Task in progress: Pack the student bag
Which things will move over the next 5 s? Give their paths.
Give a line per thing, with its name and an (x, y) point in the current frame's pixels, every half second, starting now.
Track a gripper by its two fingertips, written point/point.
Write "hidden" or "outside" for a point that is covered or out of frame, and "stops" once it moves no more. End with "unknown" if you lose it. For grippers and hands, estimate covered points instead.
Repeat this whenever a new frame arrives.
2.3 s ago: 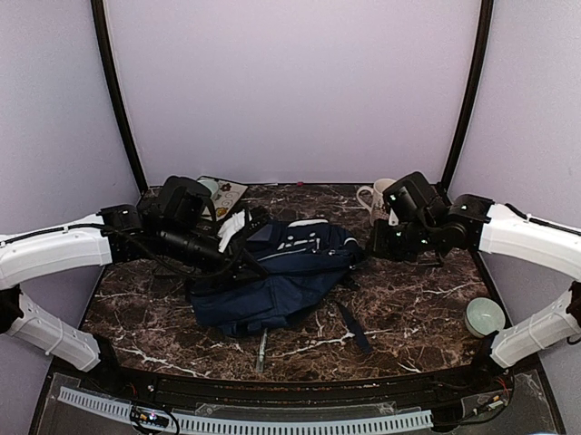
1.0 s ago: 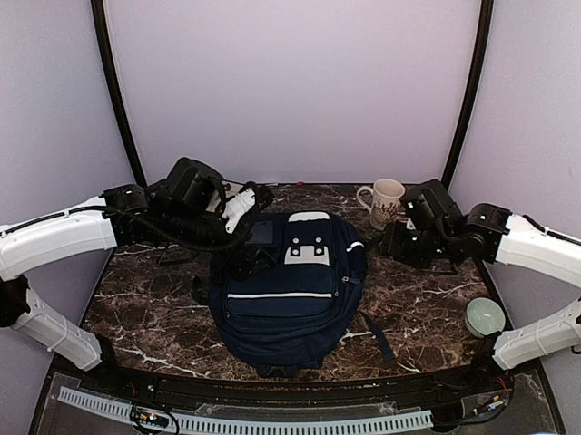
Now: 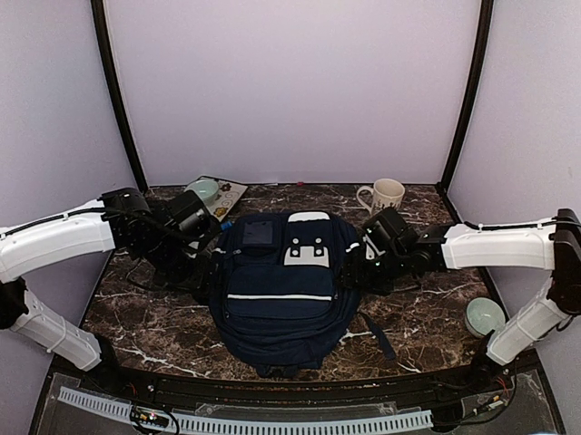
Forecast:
robot's left gripper: (187, 289)/(217, 293) (238, 278)/(265, 288) (252, 270)/(274, 281) (227, 277)/(248, 285) (228, 282)/(248, 289) (235, 284)/(255, 290) (241, 289)/(259, 294) (248, 293)/(266, 298) (281, 301)/(305, 323) (286, 300)/(305, 331) (310, 303)/(311, 305)
robot's right gripper: (334, 283)/(359, 289) (344, 286)/(365, 284) (350, 281)/(360, 260) (352, 289)/(356, 274) (348, 289)/(350, 278) (349, 288)/(349, 287) (344, 290)/(344, 289) (339, 306)/(339, 305) (342, 307)/(342, 306) (344, 305)/(344, 305) (345, 301)/(346, 301)

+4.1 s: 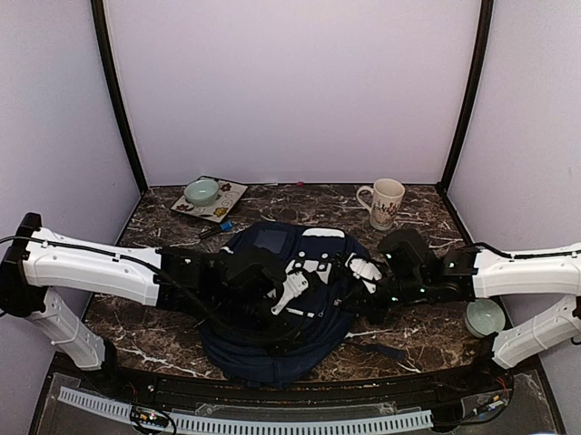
navy blue backpack: (282, 299) (285, 298) (288, 296) (291, 294) (293, 292) (295, 290) (294, 289) (293, 288) stops
robot's left gripper: (285, 312)/(305, 340) (290, 298)/(307, 329) (317, 301)/(317, 303) (325, 296)/(326, 298) (328, 273)/(330, 274) (330, 270)/(331, 272) (330, 264)/(332, 265) (328, 266)/(330, 267) (321, 263)/(323, 264) (314, 264)/(316, 265) (313, 263)/(315, 264)
robot's right gripper: (342, 306)/(343, 305) (344, 305)/(345, 304) (346, 299)/(347, 299) (351, 294)/(352, 294) (353, 295)/(353, 294) (352, 294)/(352, 294) (342, 296)/(342, 295) (334, 297)/(334, 297) (320, 299)/(338, 290) (336, 258)/(351, 265) (325, 259)/(333, 267)

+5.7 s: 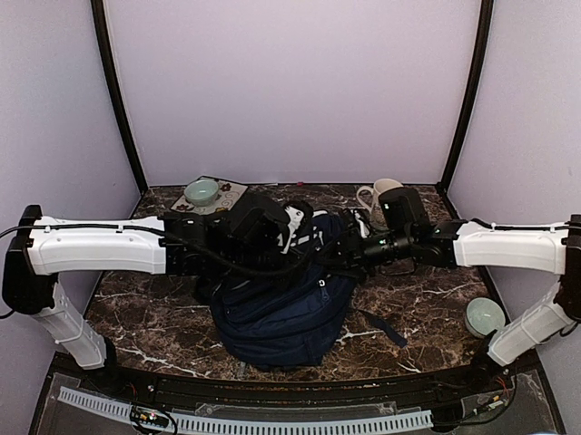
navy blue backpack: (284, 285) (285, 284) (289, 283) (290, 283) (295, 282) (301, 282) (309, 283) (312, 282) (316, 283) (319, 284) (321, 285)
robot's left gripper: (302, 263)/(304, 264) (307, 254)/(309, 255) (316, 253)/(319, 253) (319, 256)/(321, 257) (327, 254)/(329, 255) (347, 253)/(349, 254) (356, 242)/(358, 242) (352, 235)/(354, 236) (357, 235)/(359, 235) (359, 225)/(361, 225) (361, 215)/(363, 216)
robot's right gripper: (314, 262)/(324, 270) (338, 276)/(351, 272) (337, 287)/(347, 281) (336, 279)/(338, 278) (350, 277)/(350, 277) (353, 281)/(353, 281) (345, 282)/(345, 282) (333, 276)/(333, 276) (348, 302)/(348, 302) (337, 309)/(337, 309) (324, 316)/(324, 316)

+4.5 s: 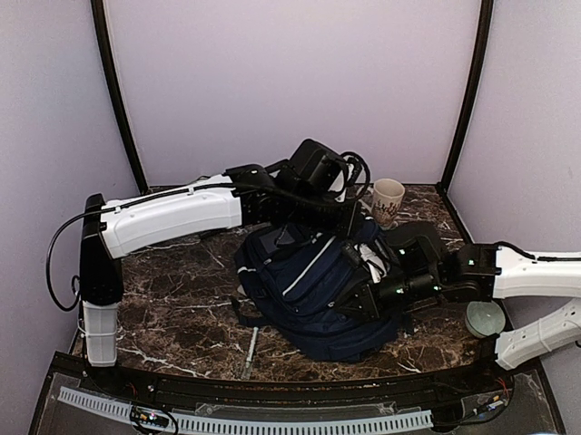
white marker with green end: (251, 353) (251, 353) (252, 353) (252, 353) (252, 353) (252, 353) (252, 353) (252, 352) (250, 351) (226, 327) (216, 291)
robot's left gripper: (359, 223)/(361, 223) (361, 215)/(363, 215) (367, 227)/(369, 227) (364, 219)/(379, 222) (305, 200)/(342, 217) (224, 302)/(252, 312) (226, 345)/(248, 356) (241, 354)/(255, 361) (246, 357)/(251, 359) (218, 330)/(223, 333) (210, 287)/(214, 289)
robot's right gripper: (335, 310)/(335, 310) (325, 315)/(325, 315) (343, 310)/(357, 300) (391, 255)/(410, 256) (401, 252)/(425, 257) (398, 253)/(426, 258) (385, 261)/(416, 264) (389, 261)/(419, 265) (400, 259)/(428, 266) (398, 258)/(427, 265) (393, 258)/(423, 262)

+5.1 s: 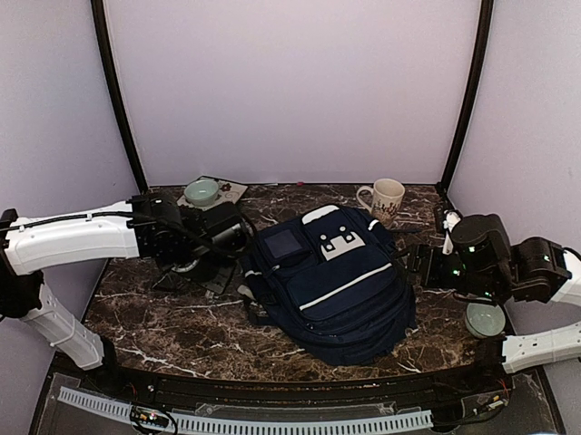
white marker with green end: (216, 280) hidden (327, 275) (349, 284) (355, 286) (363, 286) (376, 275) (412, 242) (429, 229) stops
robot's left gripper: (216, 274)/(220, 276) (261, 251)/(265, 254) (311, 285)/(313, 289) (331, 293)/(333, 299) (332, 298)/(333, 304) (336, 299)/(338, 304) (338, 294)/(343, 309) (345, 279)/(358, 311) (350, 279)/(362, 303) (354, 288)/(361, 300) (354, 282)/(355, 284)
robot's right gripper: (393, 258)/(423, 262) (384, 259)/(413, 262) (375, 277)/(396, 286) (355, 279)/(372, 292) (356, 274)/(364, 282) (358, 282)/(360, 284) (367, 282)/(369, 283) (424, 231)/(427, 233) (445, 220)/(448, 222) (443, 221)/(446, 224) (442, 224)/(444, 227)

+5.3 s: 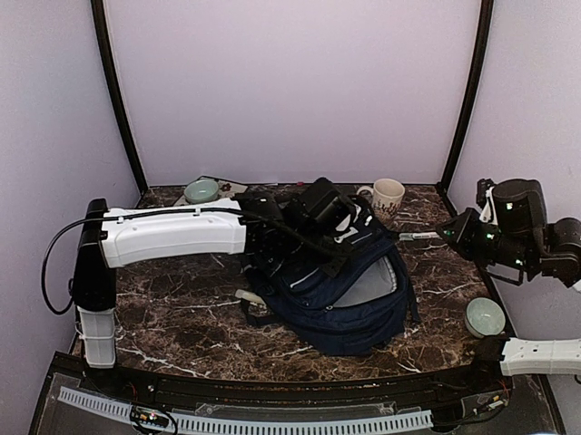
white marker with green end: (425, 236) (411, 242) (399, 249) (352, 269) hidden hidden hidden hidden hidden hidden hidden
robot's left gripper: (343, 254)/(345, 256) (344, 245)/(346, 246) (344, 241)/(346, 242) (344, 232)/(346, 232) (344, 242)/(346, 243) (334, 249)/(348, 257) (250, 253)/(266, 272) (207, 263)/(225, 271) (205, 237)/(223, 242) (210, 232)/(226, 236) (215, 245)/(221, 246)
robot's right gripper: (437, 229)/(440, 231) (426, 232)/(428, 235) (401, 246)/(402, 249) (367, 226)/(378, 245) (405, 223)/(415, 245) (433, 242)/(445, 262) (429, 242)/(447, 258) (416, 242)/(438, 255) (419, 235)/(441, 248) (412, 227)/(438, 240) (409, 224)/(435, 238)

